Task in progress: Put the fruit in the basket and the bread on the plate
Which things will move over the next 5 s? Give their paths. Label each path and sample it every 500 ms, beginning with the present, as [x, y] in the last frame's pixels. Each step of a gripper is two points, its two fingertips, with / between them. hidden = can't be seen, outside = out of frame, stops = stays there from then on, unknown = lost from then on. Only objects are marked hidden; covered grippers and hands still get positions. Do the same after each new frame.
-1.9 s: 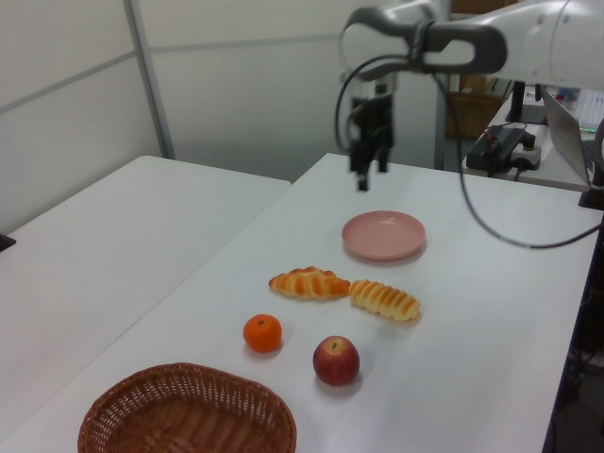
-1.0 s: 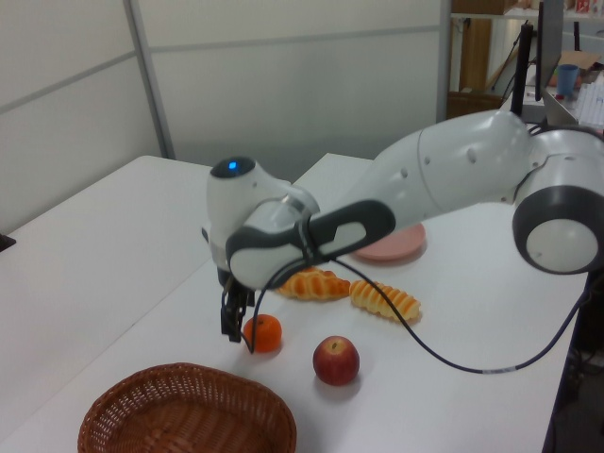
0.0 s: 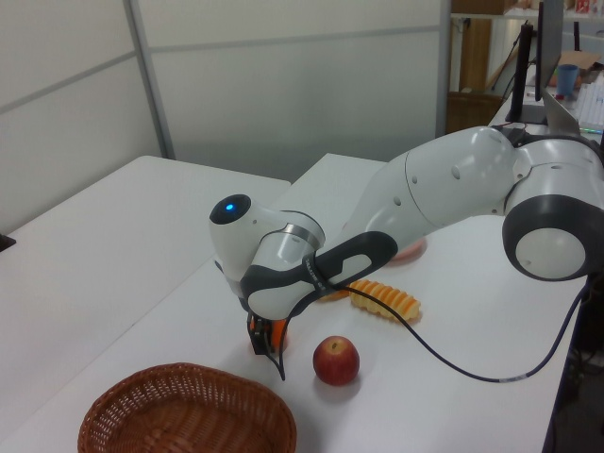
orange: [269, 331] [229, 324] [175, 389] [158, 419] [161, 398] stops
gripper: [275, 321]/[270, 351] [235, 302]/[222, 331] [190, 377]/[171, 419] [205, 346]/[178, 390] [286, 252]/[259, 279] [338, 257]/[317, 284] [339, 267]/[321, 292] [334, 278]/[328, 287] [333, 263]/[332, 264] [333, 245]/[326, 255] [324, 254]/[307, 280]

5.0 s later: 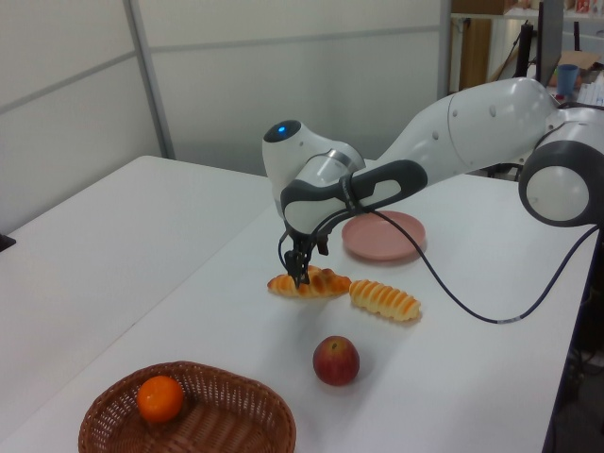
golden croissant: [309, 283] [309, 283] [309, 284] [322, 254] [354, 223] [385, 228] [387, 235] stops
gripper: [324, 254]/[307, 280] [324, 270]/[309, 297] [321, 278]/[315, 290] [322, 266]/[319, 271] [372, 209]/[368, 213] [394, 217]/[385, 228] [369, 214]/[351, 238] [337, 268]/[327, 300] [335, 320]/[335, 359] [340, 334]/[343, 374] [337, 338]/[341, 374]

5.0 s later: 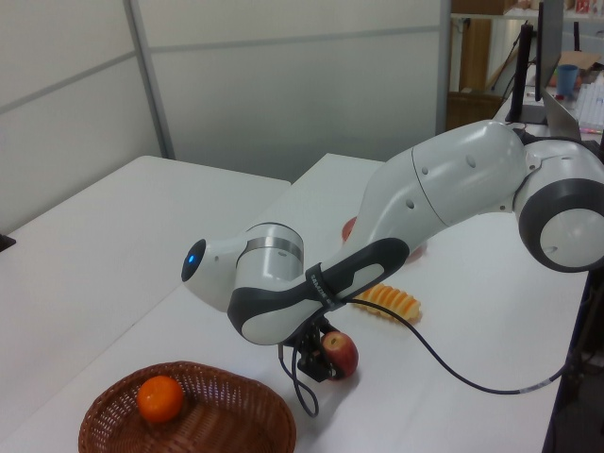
red apple: [335, 356] [296, 330] [235, 395] [210, 433] [202, 432] stops
pale striped bread roll: [385, 300] [385, 300] [385, 300] [385, 300] [385, 300] [385, 300] [385, 300] [386, 299] [379, 289] [385, 230] [386, 208]
gripper: [336, 338]/[341, 374] [303, 314]/[301, 350] [221, 380]/[216, 426] [222, 393]/[215, 446] [306, 294]/[301, 334] [379, 256]/[376, 286] [382, 278]/[382, 309] [386, 287]/[386, 302] [382, 288]/[382, 295] [389, 212]/[386, 218] [386, 208]/[383, 213]

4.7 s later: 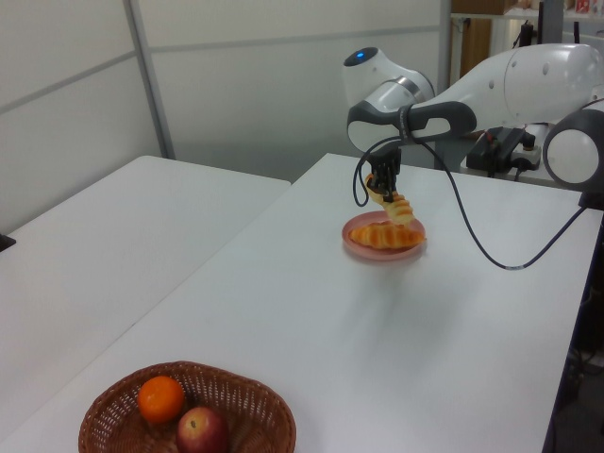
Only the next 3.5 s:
pale striped bread roll: [389, 199] [383, 214] stops
gripper: [394, 195]/[390, 200] [387, 210]/[383, 217] [384, 200]/[371, 220] [368, 173]/[350, 195] [363, 185]/[347, 206] [368, 188]/[351, 208] [372, 186]/[355, 206] [376, 183]/[359, 203]

